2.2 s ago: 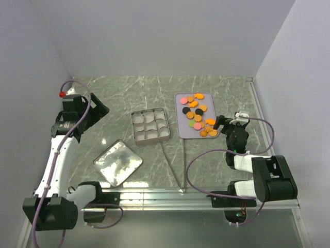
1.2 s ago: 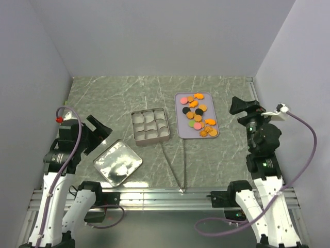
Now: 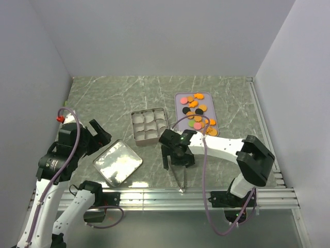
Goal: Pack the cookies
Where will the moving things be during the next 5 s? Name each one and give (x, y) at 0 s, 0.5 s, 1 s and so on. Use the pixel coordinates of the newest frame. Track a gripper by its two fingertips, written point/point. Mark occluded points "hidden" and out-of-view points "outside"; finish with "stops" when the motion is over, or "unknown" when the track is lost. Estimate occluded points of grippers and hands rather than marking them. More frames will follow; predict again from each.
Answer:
metal tongs: (176, 163) (176, 163) (176, 163) (178, 162) (184, 157) (198, 140) (206, 117) (202, 109) (201, 111) (200, 113) (200, 107)
robot's left gripper: (93, 145)/(110, 135) (94, 145)/(110, 135) (95, 146)/(111, 137) (94, 149)/(111, 140) (96, 144)/(112, 136) (98, 145)/(114, 138) (101, 141)/(117, 133) (102, 139)/(118, 131) (101, 137)/(117, 129) stops
robot's right gripper: (168, 168)/(185, 166) (168, 169)/(185, 166) (171, 171)/(186, 168) (170, 172)/(183, 171) (178, 161)/(192, 161) (186, 152)/(200, 154) (197, 122)/(207, 124) (196, 115)/(204, 117) stops

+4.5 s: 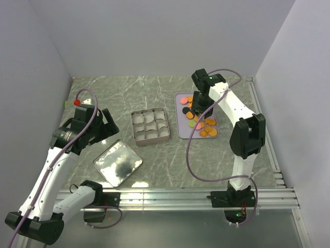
metal tongs: (200, 113) (200, 107) (194, 103) (172, 109) (165, 115) (164, 115) (171, 111) (189, 105) (191, 109) (190, 114) (191, 118)
black round cookie: hidden hidden hidden (166, 106) (160, 113) (159, 115) stops
robot's left gripper: (101, 137)/(118, 129) (101, 135)/(118, 128) (95, 135)/(114, 126) (84, 136)/(102, 126) (77, 137)/(95, 128) (78, 134)/(97, 126) (79, 133)/(98, 126) (82, 133)/(101, 126) stops
robot's right gripper: (195, 116)/(205, 118) (196, 117)/(203, 119) (192, 106)/(198, 107) (165, 117)/(171, 117) (164, 120)/(170, 119) (162, 120)/(170, 120) (160, 115)/(170, 115) (188, 111)/(198, 112) (187, 116)/(198, 117) (186, 119)/(197, 120) (186, 120)/(194, 121)

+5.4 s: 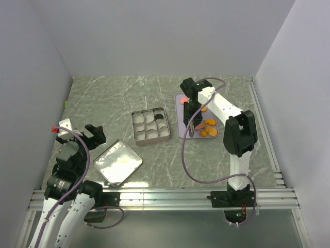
metal tongs: (191, 121) (191, 114) (170, 106) (155, 114) (155, 115) (155, 116) (156, 113) (173, 101) (185, 106) (189, 108) (189, 111)
orange round cookie: hidden hidden (161, 100) (147, 110) (147, 115) (147, 120) stops
robot's right gripper: (188, 127)/(194, 127) (188, 122)/(194, 122) (169, 111)/(175, 111) (152, 118)/(158, 119) (153, 120)/(158, 121) (151, 122)/(158, 123) (152, 118)/(160, 119) (168, 105)/(176, 107) (184, 110)/(193, 111) (186, 114)/(195, 115) (185, 118)/(194, 118)

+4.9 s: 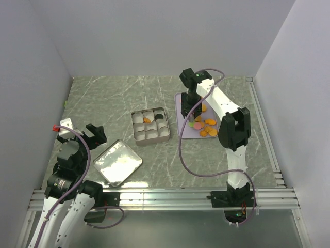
metal tongs: (189, 112) (190, 110) (179, 104) (156, 108) (148, 111) (147, 113) (146, 115) (158, 110) (183, 98) (186, 100) (187, 101)
black round cookie: hidden hidden (174, 104) (148, 108) (138, 110) (138, 114) (137, 118) stops
robot's right gripper: (185, 118)/(194, 118) (187, 116)/(193, 117) (179, 108)/(185, 109) (154, 115)/(160, 115) (146, 116)/(152, 117) (145, 122)/(152, 122) (143, 121)/(152, 122) (145, 118)/(155, 119) (179, 103)/(188, 105) (182, 103)/(191, 106) (183, 105)/(192, 107)

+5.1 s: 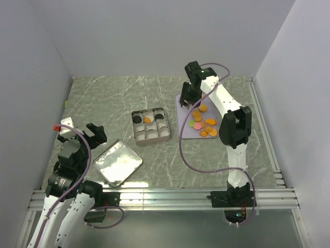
metal tongs: (187, 101) (186, 101) (188, 102) (187, 102) (188, 103) (191, 106) (196, 107) (202, 102) (202, 100) (202, 103) (201, 105)
orange fish-shaped cookie: (193, 104) (193, 104) (193, 104) hidden (193, 105) (194, 107) (196, 109) (198, 107) stops
robot's right gripper: (182, 106)/(191, 109) (181, 105)/(189, 108) (183, 107)/(187, 108) (181, 107)/(188, 109) (181, 107)/(188, 109) (189, 120)/(196, 121) (191, 110)/(199, 111) (200, 106)/(208, 108) (199, 105)/(206, 107) (198, 109)/(205, 110) (196, 110)/(203, 111)

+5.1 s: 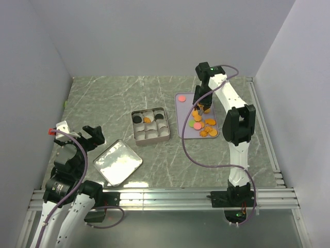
metal tongs: (201, 105) (199, 103) (187, 102) (153, 114) (147, 122) (147, 126) (146, 126) (146, 125) (146, 118) (170, 112) (196, 110)
orange fish-shaped cookie: (199, 107) (194, 106) (180, 103) (141, 115) (136, 123) (137, 127) (137, 128) (138, 128) (137, 125) stops
robot's right gripper: (196, 110)/(203, 112) (196, 109)/(201, 111) (188, 103)/(193, 105) (148, 119)/(154, 120) (145, 128)/(150, 130) (144, 129)/(149, 131) (143, 129)/(149, 132) (141, 128)/(149, 132) (142, 121)/(150, 125) (167, 112)/(175, 116) (191, 115)/(199, 118)

